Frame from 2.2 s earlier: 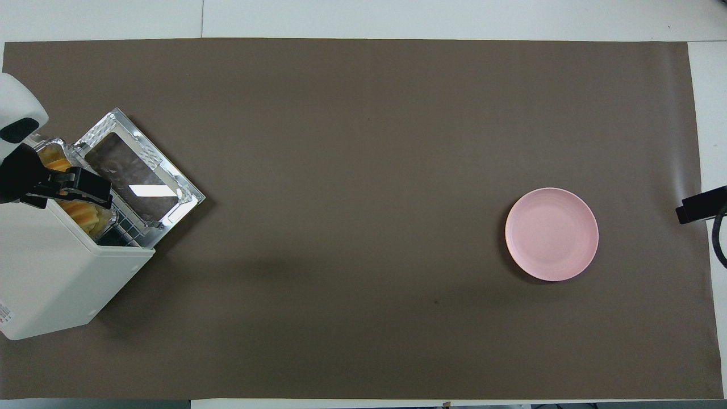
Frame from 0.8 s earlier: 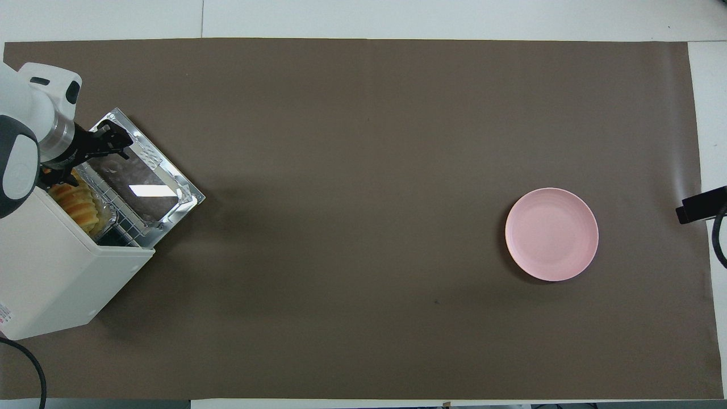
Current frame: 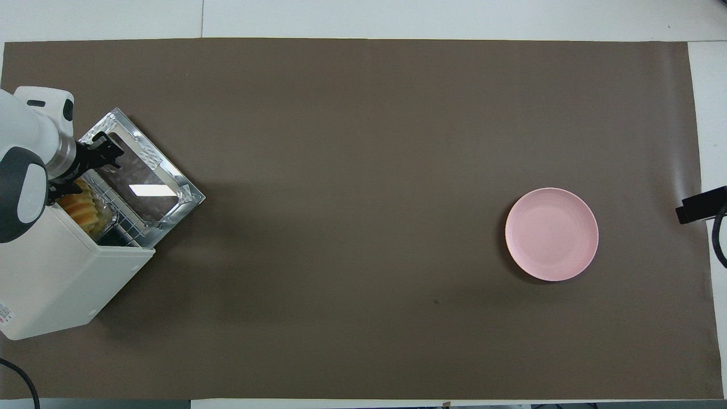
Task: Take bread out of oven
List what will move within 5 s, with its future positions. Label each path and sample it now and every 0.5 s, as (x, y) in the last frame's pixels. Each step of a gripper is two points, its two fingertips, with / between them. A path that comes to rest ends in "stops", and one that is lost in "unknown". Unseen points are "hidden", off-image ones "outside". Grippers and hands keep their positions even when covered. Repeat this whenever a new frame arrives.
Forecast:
foil tray: (66, 189) (66, 189) (82, 187) (97, 182) (194, 131) (296, 169) (342, 194) stops
golden bread roll: (70, 195) (70, 195) (86, 193) (102, 182) hidden (306, 168) (350, 193) stops
robot's left gripper: (110, 160)/(75, 186) (135, 165)/(93, 191) (141, 171)/(105, 192) (139, 176)/(136, 178) (250, 159)/(247, 160) (348, 212)/(345, 211) (377, 226)/(374, 226) (359, 186)/(320, 187) (169, 166)/(114, 178) (116, 187)/(58, 198) (116, 204)/(56, 208)
robot's right gripper: outside/(685, 215) outside/(685, 215) outside/(685, 215) outside/(685, 215) outside/(685, 215) outside/(680, 218) outside/(682, 219) outside/(678, 217) (630, 181)/(567, 192) (465, 174)/(416, 174) (394, 173)/(352, 168)

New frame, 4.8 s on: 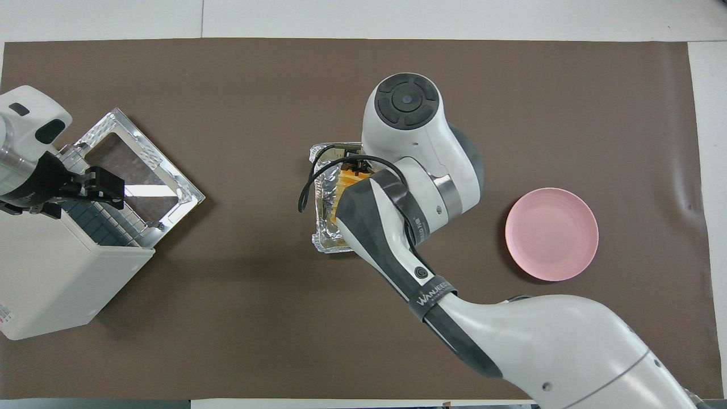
foil tray: (345, 197) (345, 197) (347, 197) (348, 198) (386, 168) (502, 130) (514, 128) stops
golden bread roll: (351, 194) (351, 194) (353, 195) (353, 196) (391, 167) (500, 130) (512, 128) stops
robot's left gripper: (116, 200)/(56, 210) (117, 206)/(58, 204) (107, 201)/(45, 199) (109, 200)/(47, 199) (108, 194)/(45, 192) (102, 193)/(40, 192) stops
robot's right gripper: (405, 175)/(361, 170) (397, 177)/(357, 173) (389, 182)/(365, 180) (377, 180)/(376, 180) (421, 145)/(421, 145) (529, 109)/(528, 109) (539, 109)/(538, 109) (546, 107)/(533, 107) (556, 101)/(515, 104) (535, 106)/(494, 109) (530, 118)/(490, 121)

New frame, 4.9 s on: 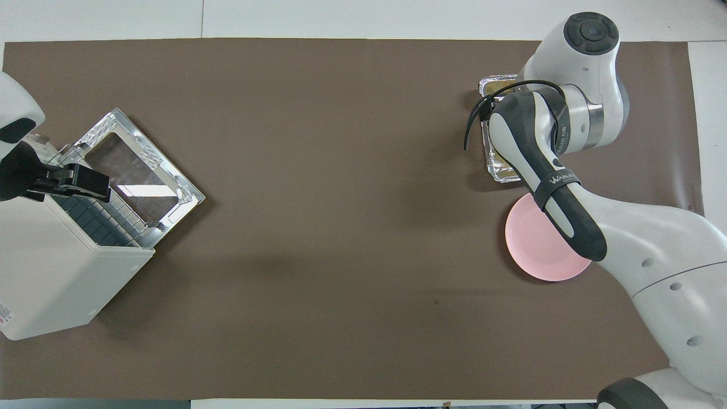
golden bread roll: (513, 127) (513, 127) (514, 126) (518, 123) (543, 150) (559, 208) (561, 224) (556, 228) (548, 229) stops
robot's right gripper: (530, 117)/(490, 120) (526, 123)/(494, 125) (515, 123)/(509, 124) (528, 114)/(525, 114) (551, 136)/(547, 136) (562, 207)/(559, 208) (565, 225)/(561, 225) (554, 228)/(551, 228) (568, 228)/(540, 231) (603, 208)/(557, 214) (669, 185)/(615, 200)

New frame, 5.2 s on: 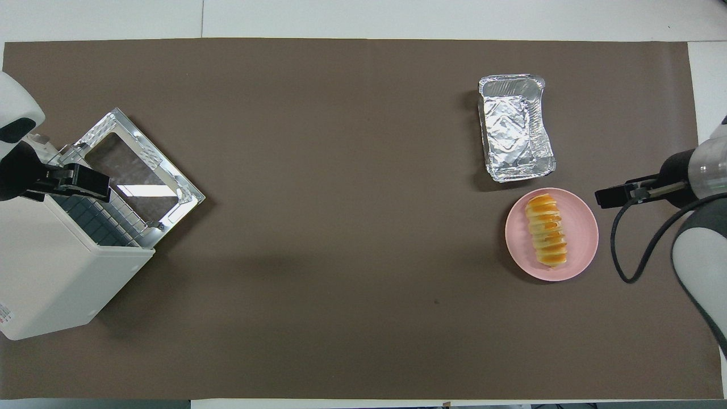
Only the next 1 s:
robot's right gripper: (705, 194)/(647, 211) outside/(688, 199) outside/(677, 189)

